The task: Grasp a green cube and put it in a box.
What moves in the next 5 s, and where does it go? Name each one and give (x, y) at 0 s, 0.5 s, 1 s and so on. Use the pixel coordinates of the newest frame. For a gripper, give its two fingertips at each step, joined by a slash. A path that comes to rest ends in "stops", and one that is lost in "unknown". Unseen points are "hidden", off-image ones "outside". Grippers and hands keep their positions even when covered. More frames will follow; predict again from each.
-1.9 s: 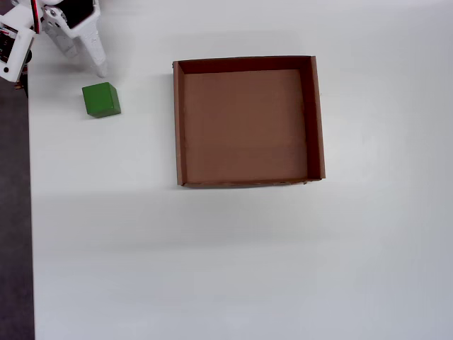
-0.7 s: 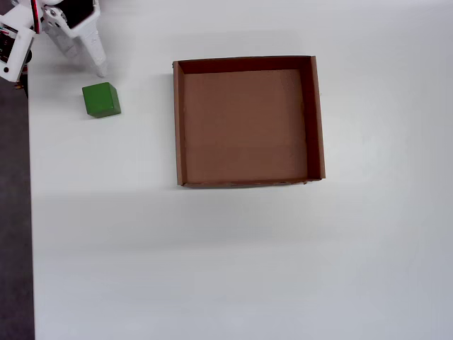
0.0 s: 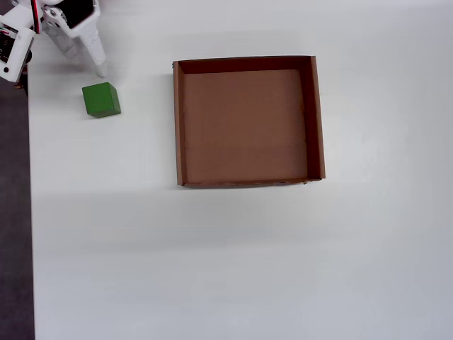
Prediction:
gripper: (76, 56)/(83, 65) (75, 69)/(82, 78) (51, 76)/(67, 89) (55, 97)/(74, 108) (70, 104)/(93, 114) (71, 102)/(95, 110) (72, 103)/(96, 111) (78, 108)/(102, 114) (80, 105)/(100, 110) (82, 100)/(96, 104) (81, 99)/(94, 102)

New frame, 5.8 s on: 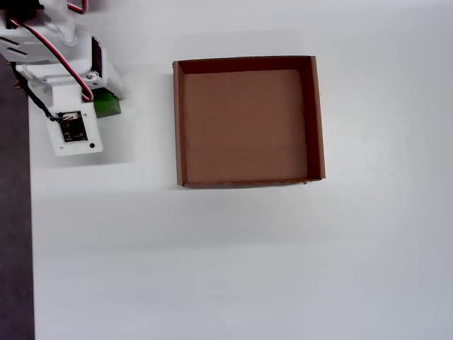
green cube: (101, 100) (102, 99) (103, 98) (121, 96) hidden (214, 103) (228, 100) (233, 97) hidden (233, 96) (233, 96)
gripper: (83, 104)/(96, 107) (84, 107)/(95, 110) (84, 105)/(92, 106) (96, 106)/(105, 107) (161, 94)/(170, 93) (189, 116)/(198, 114) (211, 114)/(219, 112) (220, 117)/(228, 114) (216, 111)/(229, 108) (147, 113)/(164, 113) (55, 66)/(67, 74)

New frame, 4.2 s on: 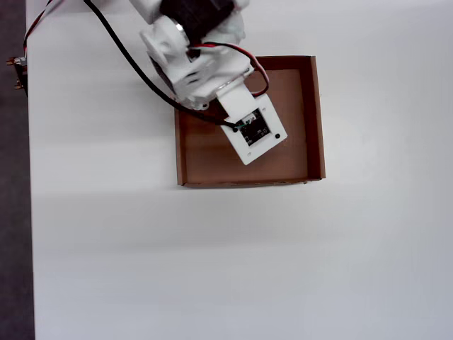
gripper: (206, 109)/(220, 105) (72, 99)/(87, 105) (62, 60)/(71, 69) (70, 60)/(77, 69) (76, 56)/(84, 65) stops

